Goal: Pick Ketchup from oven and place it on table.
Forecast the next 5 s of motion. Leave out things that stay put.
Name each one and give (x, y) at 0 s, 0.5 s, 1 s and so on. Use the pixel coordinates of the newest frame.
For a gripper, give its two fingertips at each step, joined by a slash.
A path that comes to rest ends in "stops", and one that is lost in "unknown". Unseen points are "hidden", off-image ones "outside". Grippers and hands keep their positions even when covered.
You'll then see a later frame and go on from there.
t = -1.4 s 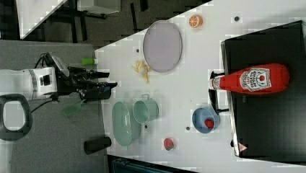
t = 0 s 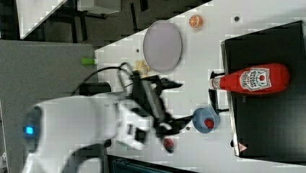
red ketchup bottle: (253, 80) (253, 80) (254, 80) (254, 80) (251, 81) (226, 80) (165, 76) (104, 73) (143, 88) (175, 95) (189, 101)
black robot gripper: (183, 85)/(194, 116) (218, 68)/(228, 103) (234, 62)/(240, 94) (245, 69)/(249, 92) (240, 70)/(244, 92) (217, 72)/(222, 90) (162, 73)/(169, 86) (107, 74)/(115, 81) (145, 87)/(153, 95) (175, 94)/(183, 103) (179, 91)/(188, 104)

